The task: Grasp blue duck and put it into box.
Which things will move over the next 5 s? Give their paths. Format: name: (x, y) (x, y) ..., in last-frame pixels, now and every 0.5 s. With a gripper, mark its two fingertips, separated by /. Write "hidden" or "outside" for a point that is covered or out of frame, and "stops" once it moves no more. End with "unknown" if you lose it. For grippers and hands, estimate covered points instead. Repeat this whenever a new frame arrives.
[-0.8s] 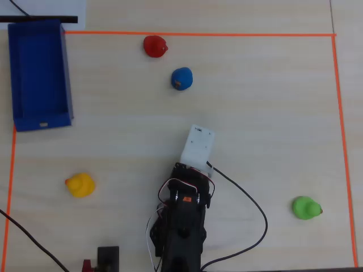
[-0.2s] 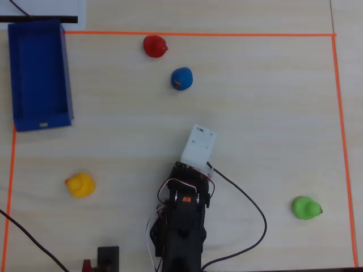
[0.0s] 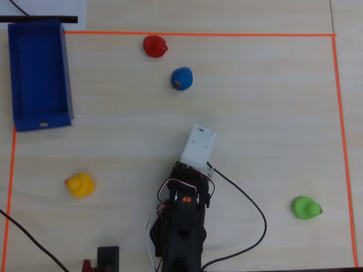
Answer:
blue rubber duck: (182, 79) (182, 79) (182, 79) (182, 79) (183, 78) (182, 78) (170, 72) (114, 65) (60, 70) hidden (39, 94)
gripper: (188, 168)/(188, 168) (203, 128)/(190, 122) (210, 83)/(191, 79) (190, 75)/(172, 71) (192, 73)/(175, 69) (190, 76)/(175, 71) (186, 76)/(182, 75) (107, 76)/(103, 74) (48, 57)/(43, 55) (34, 76)/(30, 74) (52, 77)/(32, 69)

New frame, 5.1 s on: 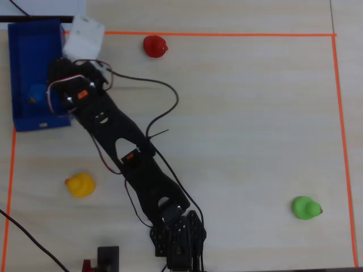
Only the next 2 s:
gripper: (71, 66)/(63, 62) (143, 93)/(143, 93) (180, 151)/(180, 151) (181, 167)/(181, 167) (181, 167)/(181, 167)

